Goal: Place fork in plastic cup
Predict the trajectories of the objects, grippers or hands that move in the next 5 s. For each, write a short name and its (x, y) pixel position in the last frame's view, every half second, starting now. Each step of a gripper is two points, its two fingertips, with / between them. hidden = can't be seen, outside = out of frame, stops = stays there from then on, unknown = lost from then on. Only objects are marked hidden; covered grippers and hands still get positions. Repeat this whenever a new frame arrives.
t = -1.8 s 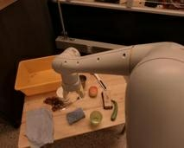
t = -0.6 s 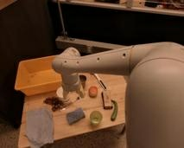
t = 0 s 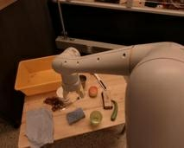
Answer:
robot's right gripper: (64, 98)/(82, 96) (64, 99)/(81, 96) (71, 94)/(84, 92) (70, 93)/(82, 87) (70, 94)/(79, 84) (68, 100)/(74, 85) (69, 102)/(72, 86) (70, 104)/(70, 89) (70, 107)/(70, 93) (70, 110)/(70, 97) (67, 109)/(67, 101)

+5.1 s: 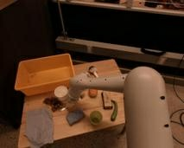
blue sponge: (75, 117) (75, 117) (75, 117) (75, 117) (75, 117) (75, 117) (75, 117) (75, 115) (75, 110) stops
robot's right gripper: (66, 108)/(66, 103) (67, 106)/(67, 105) (69, 98)/(69, 97) (70, 99)/(69, 93) (71, 108)/(69, 91) (71, 110)/(69, 93) (72, 112)/(70, 95) (73, 108)/(72, 97) (73, 106)/(73, 96) (73, 108)/(73, 97) (73, 114)/(71, 102)

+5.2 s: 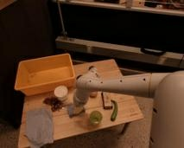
metal fork: (74, 104) (74, 104) (74, 104) (74, 104) (74, 104) (74, 104) (74, 104) (75, 103) (75, 102) (76, 99) (80, 96)
robot's right gripper: (73, 114)/(72, 103) (74, 107)/(74, 96) (73, 101)/(73, 92) (73, 100)/(74, 91) (72, 104)/(72, 95) (74, 106)/(74, 97) (72, 108)/(73, 99) (72, 104)/(72, 103) (71, 105)/(71, 104) (73, 97)/(73, 96) (78, 96)/(78, 95)

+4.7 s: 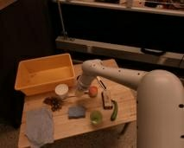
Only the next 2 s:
metal fork: (76, 95) (83, 97) (87, 97) (97, 101) (105, 102)
robot's right gripper: (75, 96)/(75, 95) (81, 97)/(81, 96) (86, 96)/(86, 95) (95, 101)/(95, 99) (102, 101)/(102, 100)

